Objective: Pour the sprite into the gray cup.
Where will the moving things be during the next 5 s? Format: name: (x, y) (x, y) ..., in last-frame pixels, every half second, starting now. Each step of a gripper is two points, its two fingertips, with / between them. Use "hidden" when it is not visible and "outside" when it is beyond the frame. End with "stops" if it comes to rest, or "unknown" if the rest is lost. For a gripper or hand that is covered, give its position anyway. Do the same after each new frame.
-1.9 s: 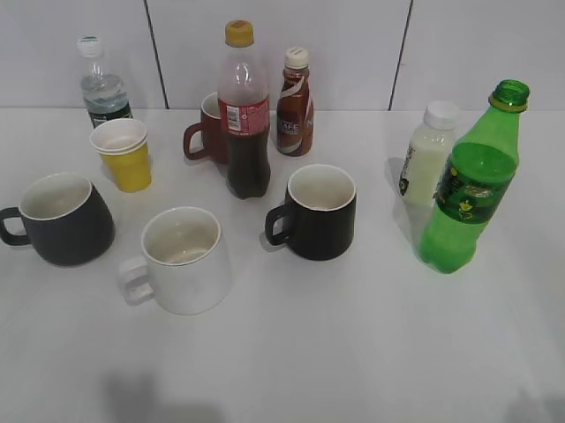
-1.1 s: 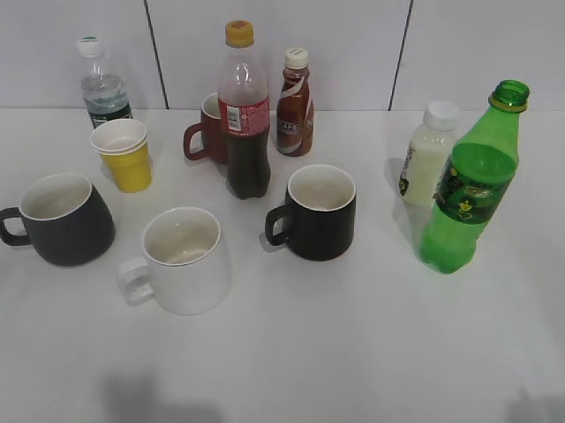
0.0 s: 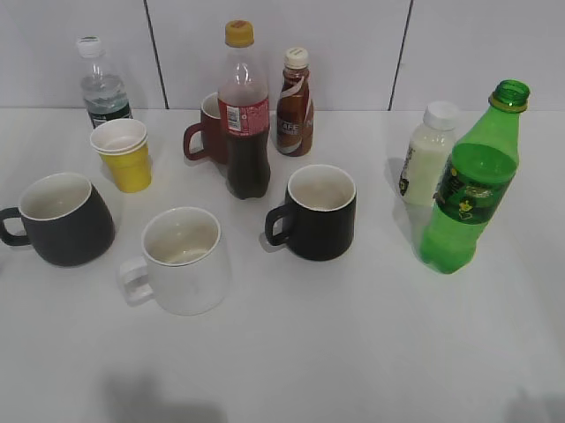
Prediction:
gray mug: (64, 219) (64, 219) (64, 219) (64, 219) (64, 219) (68, 217) (81, 212) (86, 215) (62, 193) (47, 162) (53, 152)
robot's left gripper: outside outside outside outside/(8, 229) outside/(24, 237) (9, 212)/(36, 214) (37, 207)/(55, 209) (47, 204)/(51, 205) (17, 180)/(22, 181) outside outside

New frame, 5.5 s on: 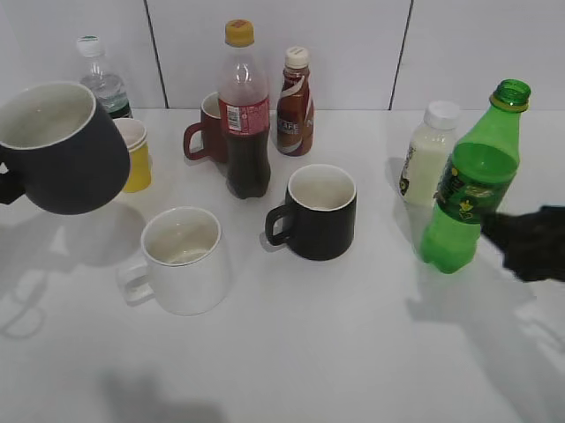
gray mug: (62, 148) (74, 154) (86, 159) (116, 170) (217, 202) (247, 219) (260, 229) stops
green Sprite bottle: (471, 182) (472, 174) (474, 165) (467, 153) (421, 124) (387, 116) (385, 102) (388, 93) stops
robot's left gripper: (11, 123)/(17, 124) (12, 125)/(17, 126) (17, 128)/(22, 130) (62, 136)/(67, 138) (183, 146)/(188, 150) (213, 170)/(217, 174) (225, 178)/(229, 182) stops
robot's right gripper: (493, 226)/(542, 220) (452, 216)/(506, 205) (441, 200)/(490, 197) (446, 176)/(478, 167) (410, 159)/(439, 130) (387, 134)/(403, 94) (396, 119)/(407, 77) (402, 103)/(412, 60) stops

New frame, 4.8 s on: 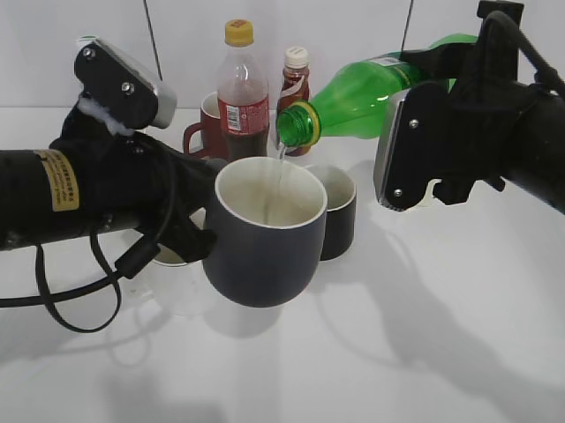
gray mug: (262, 231) (262, 231) (264, 226) (175, 142) (91, 135) (79, 185) (81, 197) (83, 210) (85, 219) stops
green Sprite bottle: (387, 91) (387, 91) (385, 100) (430, 107) (482, 103) (494, 116) (495, 116) (496, 115) (493, 121) (479, 143) (465, 164)
robot's left gripper: (224, 178)/(228, 182) (223, 179)/(228, 183) (226, 174)/(231, 178) (133, 90)/(138, 92) outside/(4, 127) (36, 175)/(41, 175) (39, 201)/(44, 202) (27, 223)/(44, 226) (15, 250)/(39, 254) outside/(21, 214) outside
robot's right gripper: (403, 103)/(411, 60) (403, 102)/(411, 59) (395, 115)/(405, 73) (398, 121)/(432, 98) (469, 145)/(506, 136) (468, 144)/(505, 135) (469, 143)/(506, 135) (469, 142)/(506, 135) (472, 146)/(509, 143) (437, 203)/(468, 199) (447, 94)/(511, 83)

